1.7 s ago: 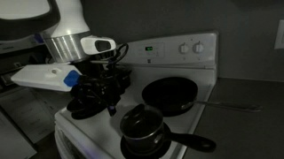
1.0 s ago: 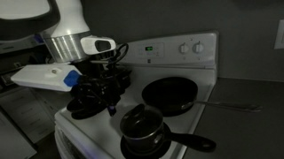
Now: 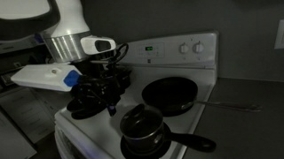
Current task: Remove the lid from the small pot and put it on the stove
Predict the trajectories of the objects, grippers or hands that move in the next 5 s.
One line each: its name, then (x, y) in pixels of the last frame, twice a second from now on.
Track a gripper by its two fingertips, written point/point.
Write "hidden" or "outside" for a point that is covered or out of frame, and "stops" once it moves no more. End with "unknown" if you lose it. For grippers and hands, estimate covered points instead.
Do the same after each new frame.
gripper: (113, 113)/(90, 109) (130, 96)/(107, 92) (129, 97)/(106, 94) (129, 98)/(106, 94) (142, 101)/(117, 98) (156, 110)/(131, 106) (152, 111)/(128, 107) (151, 118)/(128, 113) (150, 119)/(133, 115) (145, 116)/(136, 114) (146, 115)/(136, 113)

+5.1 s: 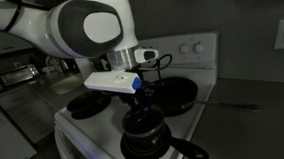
glass lid with black handle: (143, 119) (144, 116) (143, 110) (130, 100) (114, 96) (105, 101) (108, 109) (110, 114) (108, 118) (107, 121) (107, 122)
gripper: (146, 115)/(136, 113) (147, 111)/(137, 109) (146, 106)/(137, 105) (133, 95)/(124, 95) (115, 90)/(108, 90) (105, 97)/(99, 96) (109, 104)/(104, 102) (111, 112)/(107, 109) (109, 114)/(105, 112) (107, 119)/(103, 116) (107, 119)/(102, 115)

